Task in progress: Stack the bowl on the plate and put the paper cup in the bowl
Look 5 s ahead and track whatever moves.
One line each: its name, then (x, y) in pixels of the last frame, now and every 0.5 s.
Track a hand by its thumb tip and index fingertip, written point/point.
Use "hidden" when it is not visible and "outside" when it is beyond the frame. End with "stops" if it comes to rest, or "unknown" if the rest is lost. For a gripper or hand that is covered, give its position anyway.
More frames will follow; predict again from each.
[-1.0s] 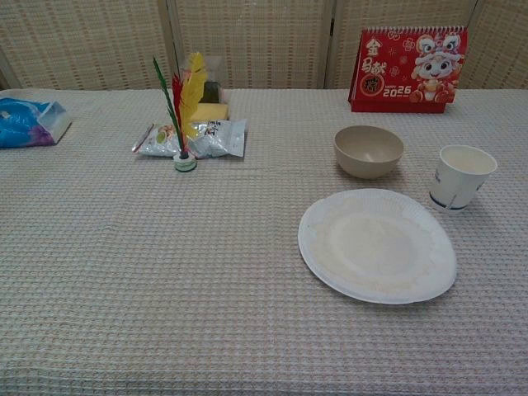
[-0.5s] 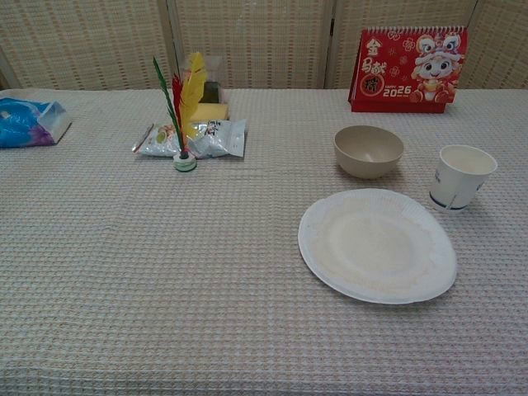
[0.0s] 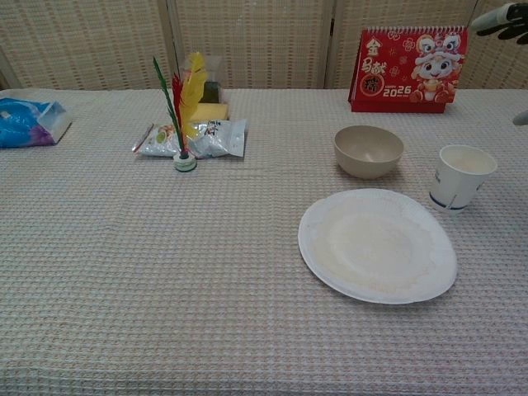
beige bowl: (369, 152) (369, 152) (369, 152) (369, 152) (369, 152) (368, 152) (358, 142) (348, 145) (378, 193) (390, 222) (404, 225)
five-fingered robot hand: (514, 121)/(469, 28) (434, 111)/(404, 46) (389, 142)/(364, 84) (367, 161)/(344, 106) (366, 169)/(344, 115) (360, 166)/(342, 113) (348, 153)/(329, 97) (345, 159)/(310, 92) (387, 221)/(327, 143) (400, 251)/(337, 177) (424, 243)/(349, 168)

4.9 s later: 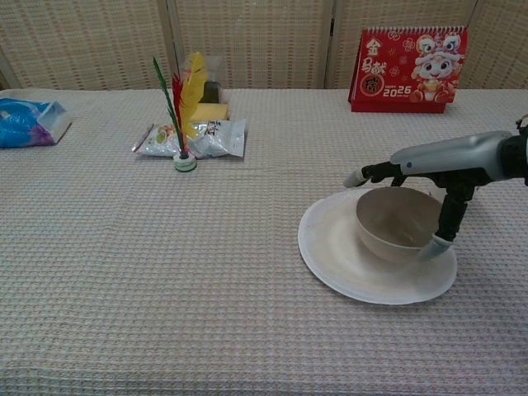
white paper cup: (461, 177) (461, 177) (461, 177) (461, 177) (461, 177) (458, 173) (443, 141) (418, 154) (416, 189) (411, 208) (411, 216)
five-fingered robot hand: (418, 257)/(344, 184) (445, 183)/(370, 102) (507, 148)/(436, 78) (508, 176)/(443, 115) (489, 187)/(447, 140) (476, 181)/(449, 143) (460, 148)/(438, 107) (439, 160)/(412, 115) (439, 195)/(404, 152) (433, 213)/(395, 167) (447, 209)/(382, 143)

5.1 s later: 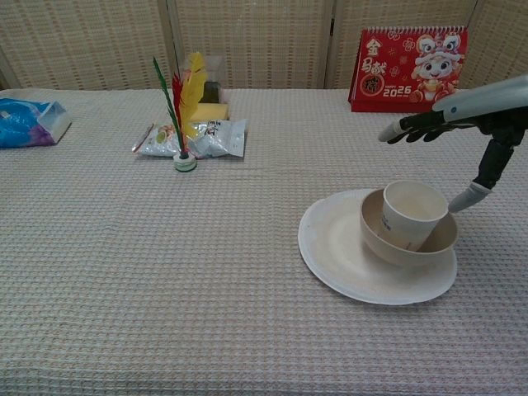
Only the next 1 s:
five-fingered robot hand: (450, 209)/(380, 139) (523, 125)/(460, 25) outside

